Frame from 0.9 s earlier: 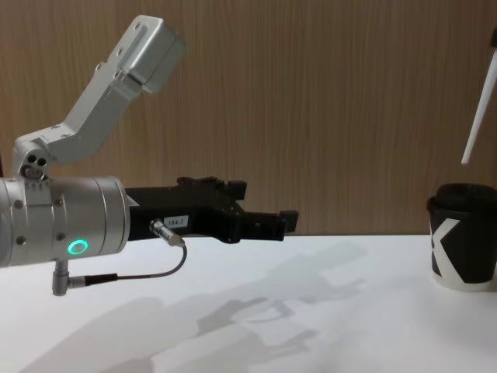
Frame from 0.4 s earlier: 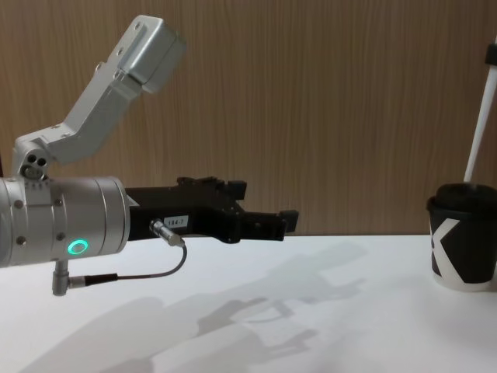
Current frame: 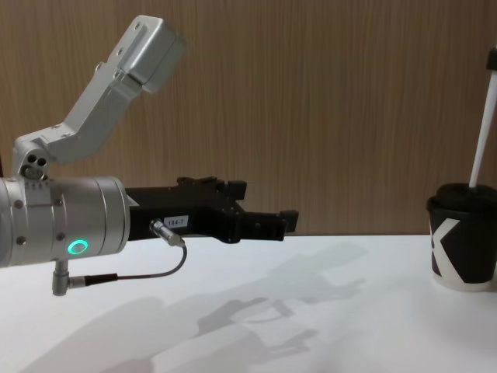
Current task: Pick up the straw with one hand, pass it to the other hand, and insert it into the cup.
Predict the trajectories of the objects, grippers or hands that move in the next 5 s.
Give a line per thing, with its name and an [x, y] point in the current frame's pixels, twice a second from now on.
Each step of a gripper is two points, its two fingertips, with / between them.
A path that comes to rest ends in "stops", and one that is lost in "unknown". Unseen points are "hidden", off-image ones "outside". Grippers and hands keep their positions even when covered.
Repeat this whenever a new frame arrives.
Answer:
white straw: [490, 104] [490, 115] [488, 126] [491, 139] [495, 151] [495, 164] [495, 169] stops
left gripper: [294, 221]/[243, 190] [294, 221]/[243, 190] [294, 221]/[243, 190] [294, 221]/[243, 190] [294, 221]/[243, 190] [294, 221]/[243, 190] [294, 221]/[243, 190] [294, 221]/[243, 190] [289, 200]/[236, 171] [282, 152]/[226, 130] [283, 110]/[224, 94]
right gripper: [491, 60]/[495, 58] [491, 71]/[495, 69] [488, 82]/[494, 80] [481, 87]/[495, 82] [474, 93]/[495, 83] [467, 97]/[495, 83] [464, 99]/[495, 82] [467, 91]/[495, 74] [470, 73]/[495, 57] [463, 88]/[495, 72] [446, 120]/[488, 103]

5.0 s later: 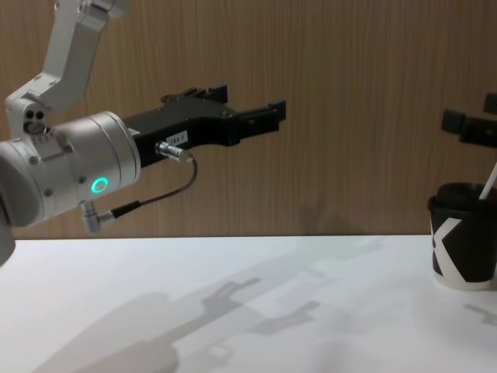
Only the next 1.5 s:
left gripper: [283, 110]/[224, 94] [292, 103]/[234, 88] [294, 102]/[236, 87] [296, 101]/[238, 86]
right gripper: [446, 120]/[488, 103] [434, 137]/[474, 118] [432, 139]/[472, 121] [430, 141]/[471, 123]

